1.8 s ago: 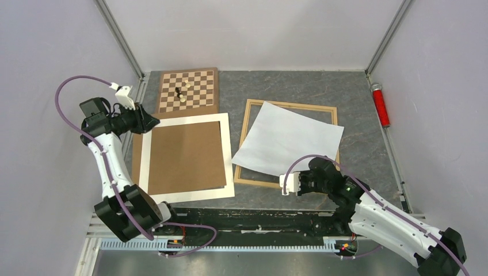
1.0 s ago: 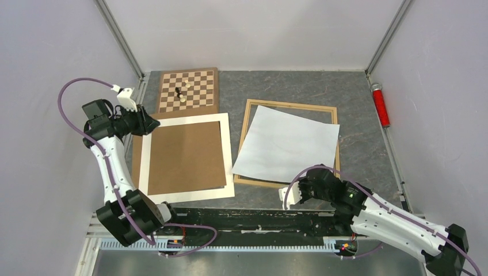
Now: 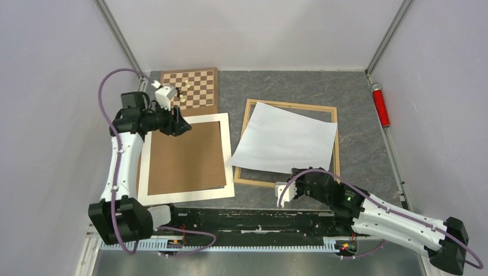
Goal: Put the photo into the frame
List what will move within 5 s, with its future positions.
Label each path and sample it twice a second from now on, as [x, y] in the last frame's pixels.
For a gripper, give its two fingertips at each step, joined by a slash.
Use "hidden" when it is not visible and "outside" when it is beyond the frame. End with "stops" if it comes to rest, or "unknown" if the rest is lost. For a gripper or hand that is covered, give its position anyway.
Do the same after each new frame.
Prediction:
white photo sheet: [285, 140] [283, 131] [281, 132] [281, 132] [281, 132] [281, 130] [281, 129] [281, 134] [279, 139] stops
robot's left gripper: [183, 124]/[191, 127] [219, 131]/[228, 128] [233, 127]/[240, 118] [236, 130]/[245, 121] [233, 129]/[242, 120] [236, 135]/[245, 126] [246, 136]/[252, 126] [252, 133]/[252, 133] stops
robot's right gripper: [291, 169]/[291, 169] [292, 152]/[292, 152] [292, 151]/[292, 151] [294, 150]/[294, 149] [293, 149]/[294, 149] [294, 147]/[294, 147] [294, 147]/[294, 147] [293, 154]/[295, 147] [295, 171]/[302, 147] [304, 165]/[316, 143] [316, 147]/[336, 132]

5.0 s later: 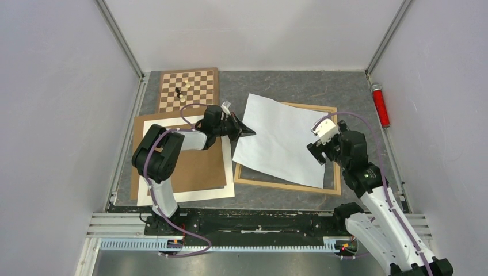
robot's left gripper: [254, 132]/[254, 132] [256, 132]/[256, 132] [259, 136]/[259, 136] [262, 134]/[262, 134] [261, 137]/[261, 137] [261, 138]/[261, 138] [261, 139]/[261, 139] [259, 142]/[264, 138] [248, 143]/[258, 138] [238, 139]/[250, 137] [228, 145]/[240, 149]
robot's right gripper: [317, 146]/[337, 132] [327, 142]/[350, 132] [330, 141]/[353, 136] [331, 144]/[353, 138] [330, 144]/[353, 139] [330, 144]/[352, 139] [330, 144]/[352, 139] [329, 145]/[351, 140] [328, 146]/[350, 140] [323, 147]/[344, 140] [296, 158]/[309, 143]

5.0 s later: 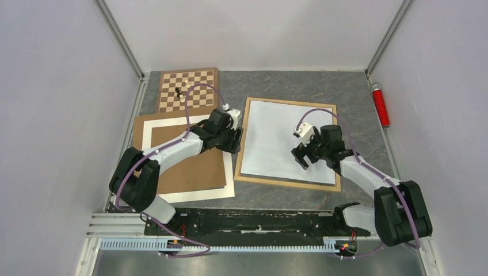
robot's left gripper: [229, 145]/[240, 149] [243, 154]/[252, 162] [247, 159]/[255, 169] [246, 162]/[254, 172] [247, 168]/[254, 179] [248, 168]/[254, 178] [249, 162]/[256, 172] [248, 162]/[254, 173] [248, 164]/[254, 175] [247, 164]/[254, 175] [248, 152]/[256, 163]
robot's right gripper: [295, 159]/[308, 144] [292, 169]/[300, 151] [290, 179]/[295, 159] [290, 178]/[294, 159] [290, 178]/[295, 158] [290, 178]/[295, 158] [290, 176]/[296, 157] [288, 173]/[295, 153] [288, 173]/[295, 154] [288, 177]/[294, 158] [293, 158]/[305, 142]

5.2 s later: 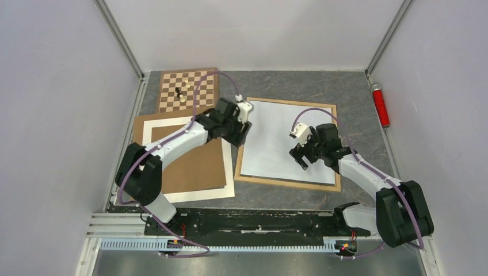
robot's left gripper: [234, 135]/[245, 142] [227, 121]/[239, 126] [241, 103]/[253, 105] [248, 101]/[259, 104] [248, 102]/[259, 107] [253, 104]/[264, 109] [252, 102]/[264, 107] [253, 97]/[265, 101] [255, 98]/[267, 102] [255, 100]/[268, 103] [258, 100]/[270, 106]

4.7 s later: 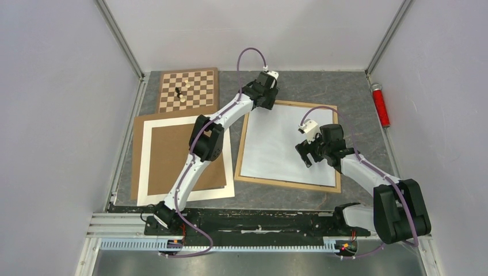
robot's left gripper: [258, 100]/[270, 105] [257, 98]/[268, 105] [257, 94]/[268, 102] [256, 98]/[267, 106] [255, 96]/[267, 104] [242, 98]/[255, 106] [237, 125]/[249, 134] [240, 124]/[251, 133] [241, 122]/[252, 132] [239, 111]/[252, 122] [191, 109]/[208, 116]
robot's right gripper: [302, 157]/[317, 145] [302, 156]/[317, 144] [302, 156]/[317, 144] [302, 156]/[317, 144] [302, 153]/[317, 141] [312, 146]/[330, 136] [318, 150]/[335, 139] [318, 162]/[334, 149] [318, 162]/[333, 149] [310, 143]/[326, 129] [258, 131]/[269, 114]

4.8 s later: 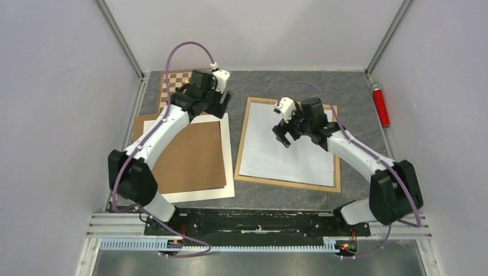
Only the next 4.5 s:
white mat border: [186, 159] [186, 159] [186, 159] [185, 159] [185, 158] [184, 155] [179, 152] [218, 130] [272, 147] [287, 150]
robot's left gripper: [208, 102]/[225, 110] [169, 117]/[187, 121] [164, 119]/[182, 121] [163, 118]/[182, 121] [164, 118]/[182, 121] [163, 118]/[181, 120] [154, 104]/[174, 106] [150, 98]/[171, 101] [156, 100]/[176, 102] [166, 101]/[185, 103]
robot's right gripper: [277, 138]/[289, 121] [226, 119]/[237, 105] [221, 128]/[232, 121] [222, 128]/[226, 126] [224, 122]/[224, 122] [220, 116]/[220, 116] [214, 112]/[214, 112] [256, 98]/[256, 98] [319, 117]/[320, 117] [333, 122]/[333, 122]

